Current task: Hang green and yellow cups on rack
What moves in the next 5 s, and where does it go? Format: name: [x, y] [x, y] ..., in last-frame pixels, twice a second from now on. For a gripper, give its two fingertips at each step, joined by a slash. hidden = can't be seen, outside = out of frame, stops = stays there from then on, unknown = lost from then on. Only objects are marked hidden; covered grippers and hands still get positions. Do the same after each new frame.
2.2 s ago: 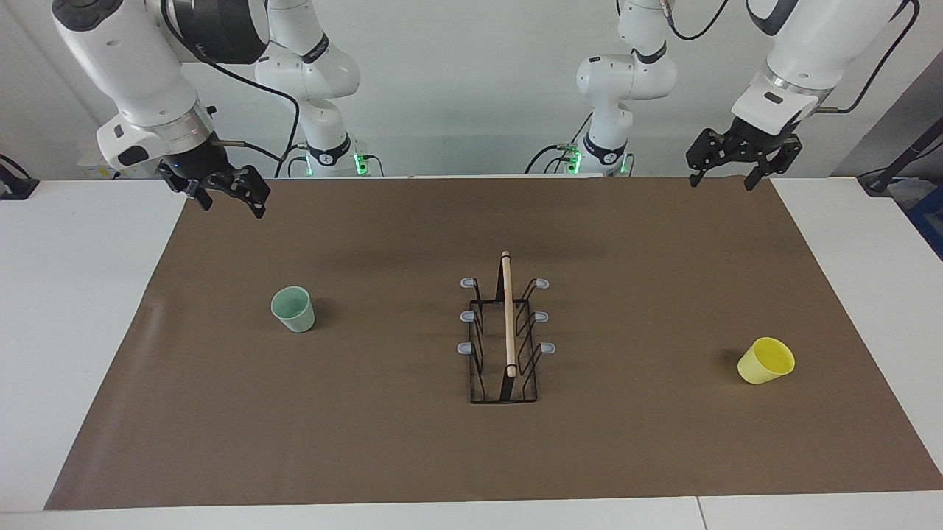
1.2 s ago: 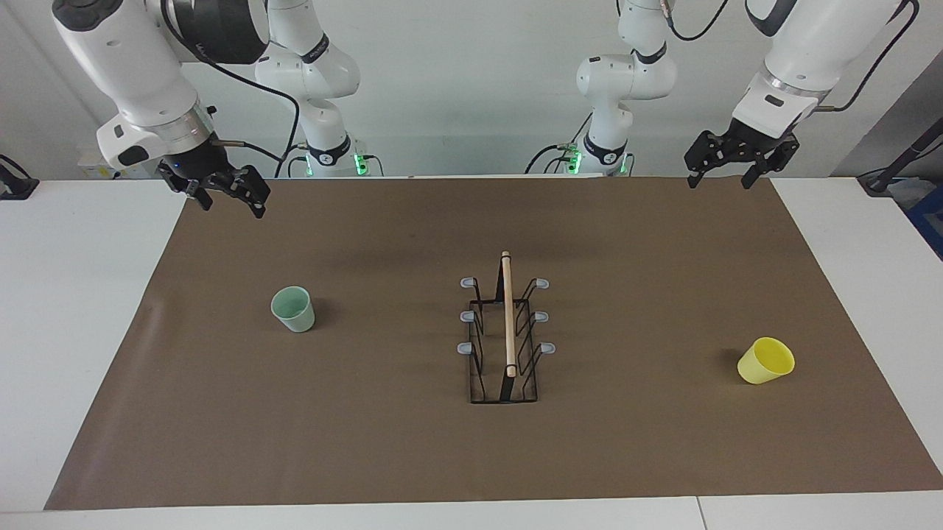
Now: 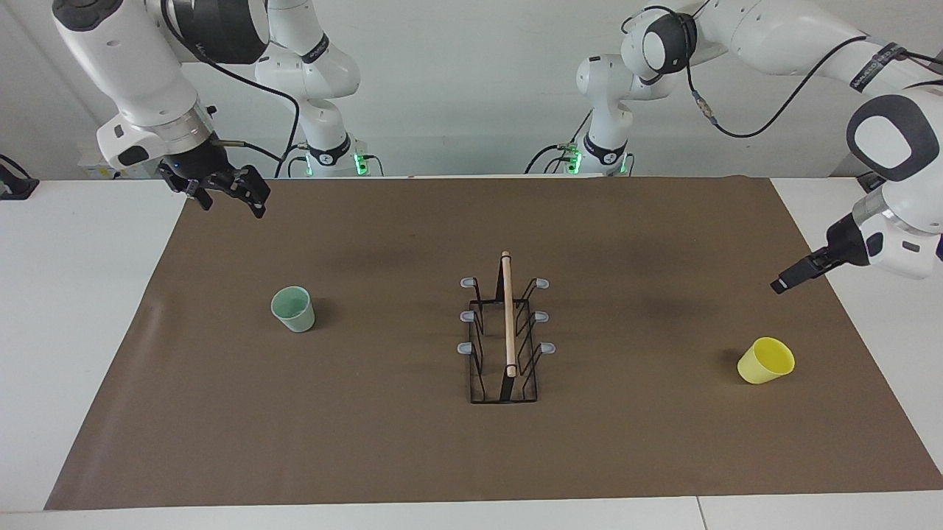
yellow cup: [765, 361] [765, 361] [765, 361] [765, 361] [765, 361] [765, 361] [765, 361] [764, 363] [778, 354] [790, 336] [743, 304]
robot's left gripper: [778, 287]/[811, 271] [795, 353]/[802, 320] [822, 380]/[807, 342] [813, 386]/[783, 348] [801, 368]/[767, 333] [798, 368]/[759, 337] [788, 374]/[747, 348] [778, 384]/[736, 359] [782, 387]/[747, 368] [810, 361]/[773, 341] [760, 322]/[737, 301]
robot's right gripper: [210, 206]/[260, 214] [210, 206]/[260, 214] [210, 206]/[260, 214] [210, 206]/[260, 214] [210, 206]/[260, 214] [210, 206]/[260, 214] [210, 206]/[260, 214] [211, 206]/[260, 214] [211, 206]/[260, 214] [212, 206]/[261, 213] [243, 238]/[293, 241]

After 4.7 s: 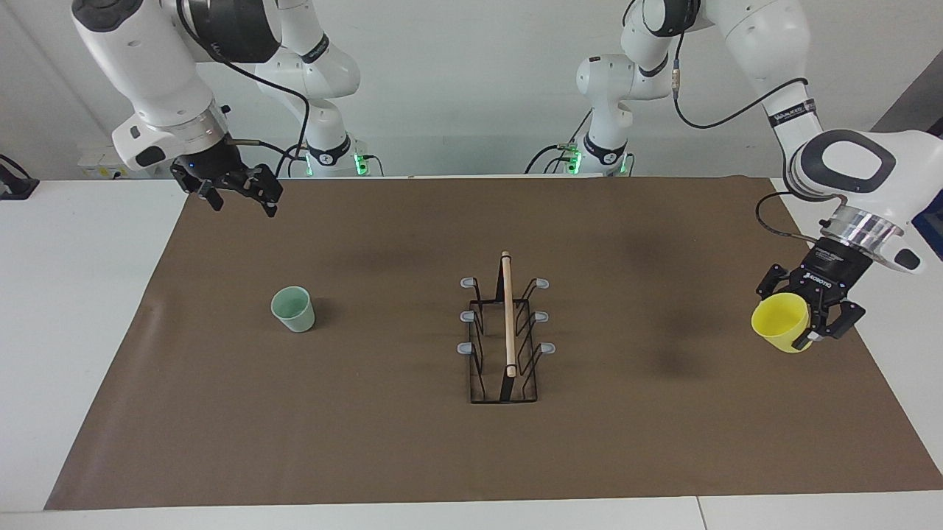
green cup: [293, 309] [293, 309] hidden [293, 309] [293, 309] [291, 307] [280, 308] [276, 311] [291, 317] [317, 307] [354, 292]
yellow cup: [782, 322] [721, 293] [669, 286] [631, 283] [595, 273] [574, 268] [563, 269] [564, 272] [548, 276] [539, 288] [538, 294]
robot's left gripper: [797, 346]/[764, 325] [723, 312]/[710, 292] [664, 302]/[670, 284] [612, 299]/[630, 283] [576, 287]/[598, 273] [569, 285]/[590, 274] [557, 286]/[579, 276] [552, 290]/[573, 279] [540, 293]/[562, 281] [529, 290]/[561, 275] [551, 290]/[589, 271]
robot's right gripper: [222, 207]/[271, 213] [235, 260]/[286, 263] [257, 331]/[304, 316] [290, 336]/[318, 309] [299, 326]/[316, 296] [292, 323]/[303, 292] [274, 335]/[285, 303] [269, 333]/[280, 311] [273, 328]/[297, 307] [314, 318]/[341, 295] [357, 307]/[381, 277]

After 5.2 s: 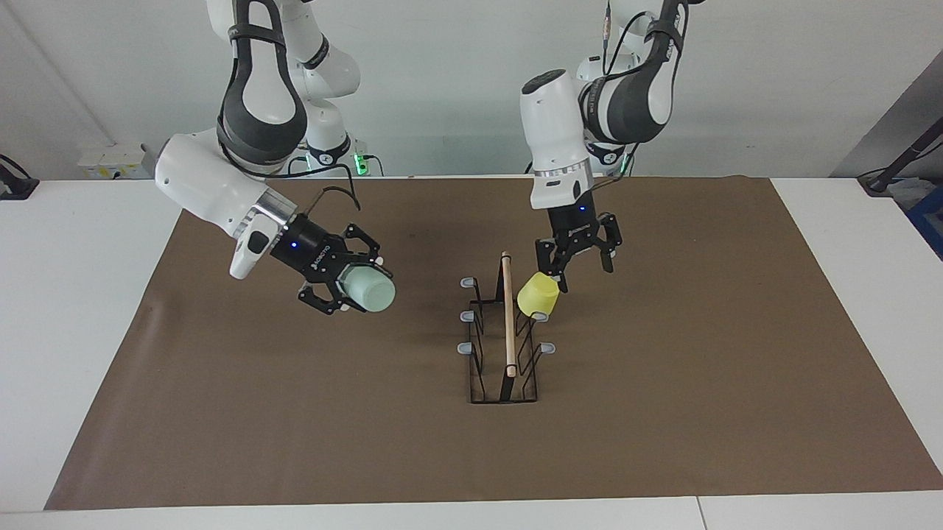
green cup: [367, 287] [408, 277] [453, 260] [464, 259] [469, 262] [472, 266] [473, 275] [472, 288] [473, 294] stops
robot's left gripper: [566, 290]/[607, 271] [643, 265]/[690, 260] [707, 226]/[759, 231] [725, 207]/[778, 214] [717, 204]/[769, 212] [707, 200]/[759, 208] stops
robot's right gripper: [368, 309]/[391, 278] [424, 296]/[448, 267] [457, 282]/[480, 255] [465, 279]/[488, 252] [468, 283]/[490, 257] [472, 281]/[493, 255] [475, 293]/[494, 268] [472, 303]/[490, 278] [456, 303]/[484, 272] [396, 264]/[436, 241] [341, 279]/[382, 264]

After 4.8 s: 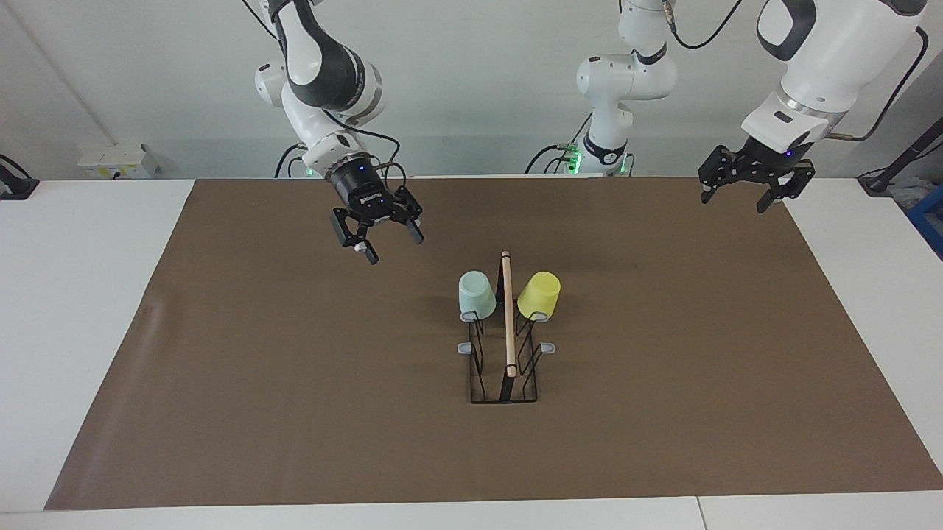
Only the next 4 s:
robot's right gripper: [379, 262]/[420, 244] [301, 293]/[343, 281] [253, 309]/[292, 285] [232, 307]/[274, 279] [244, 280]/[292, 259] [263, 224]/[315, 220] [218, 183]/[273, 183] [213, 187]/[267, 188] [213, 187]/[266, 187]

